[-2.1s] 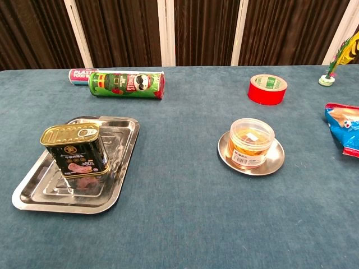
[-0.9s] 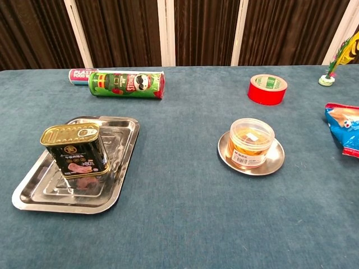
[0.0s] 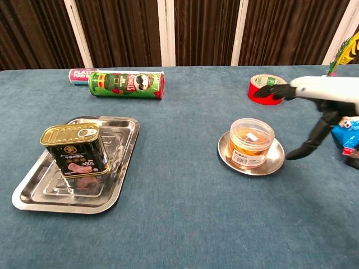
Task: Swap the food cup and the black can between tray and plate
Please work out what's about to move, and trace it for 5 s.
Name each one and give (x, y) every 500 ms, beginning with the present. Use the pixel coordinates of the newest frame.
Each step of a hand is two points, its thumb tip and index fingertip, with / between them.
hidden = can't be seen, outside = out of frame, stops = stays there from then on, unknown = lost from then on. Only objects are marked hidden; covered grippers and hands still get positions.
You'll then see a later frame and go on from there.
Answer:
clear plastic food cup with orange contents: (251, 143) (251, 143) (250, 143) (246, 139) (197, 119) (174, 132) stops
black luncheon meat can: (76, 150) (76, 150) (76, 150) (76, 150) (76, 150) (76, 150) (76, 150) (76, 150) (76, 150) (76, 150) (76, 141)
left robot hand: outside outside outside outside outside outside outside outside (4, 142)/(30, 89) (70, 162)/(86, 124) (73, 148)/(87, 118)
right robot hand: (287, 157)/(254, 95) (264, 156)/(237, 101) (255, 158)/(232, 120) (247, 151)/(230, 117) (195, 130)/(181, 96) (173, 138)/(155, 101) (192, 126)/(168, 72) (351, 159)/(320, 80) outside outside outside

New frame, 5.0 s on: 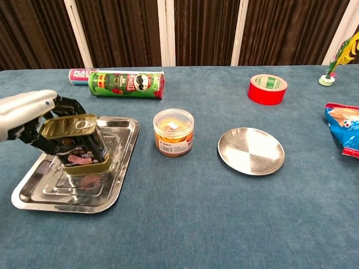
clear plastic food cup with orange contents: (174, 132) (174, 132) (174, 132) (174, 132) (174, 132) (174, 132) (174, 132) (174, 132) (167, 121) (155, 103) (83, 124)
black luncheon meat can: (76, 141) (110, 109) (160, 145) (178, 165) (180, 168) stops
left robot hand: (73, 148)/(87, 118) (109, 116)/(119, 77) (156, 153)/(173, 118) (160, 183)/(183, 137) (154, 156)/(176, 105) (158, 119)/(170, 69) (174, 131)/(182, 87) (171, 142)/(184, 103) (163, 134)/(177, 97) (155, 115)/(165, 79) (79, 139)/(96, 99)

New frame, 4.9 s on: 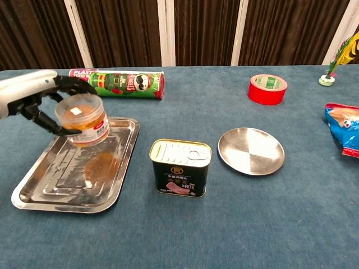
clear plastic food cup with orange contents: (83, 120) (81, 142) (80, 147) stops
black luncheon meat can: (180, 168) (180, 168) (180, 168) (180, 168) (180, 168) (180, 168) (180, 168) (178, 165) (177, 163) (190, 133) (234, 118)
left robot hand: (81, 132)/(97, 95) (71, 164)/(93, 116) (65, 155)/(86, 103) outside outside outside outside outside outside outside outside
right robot hand: outside outside outside (307, 165)/(275, 89) (220, 193)/(187, 119) (204, 185)/(182, 126) (194, 180)/(183, 141) (188, 175)/(184, 141) (183, 171)/(185, 140) (196, 141)/(198, 109) (242, 120)/(241, 94)

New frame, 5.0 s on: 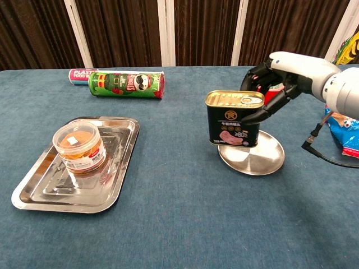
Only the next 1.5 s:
black luncheon meat can: (234, 118) (247, 132) (247, 143) (248, 142)
round steel plate: (251, 151) (251, 151) (245, 157) (245, 157)
right robot hand: (242, 120)/(241, 94) (254, 132)/(252, 108) (255, 143)/(246, 119) (273, 148)/(254, 94)

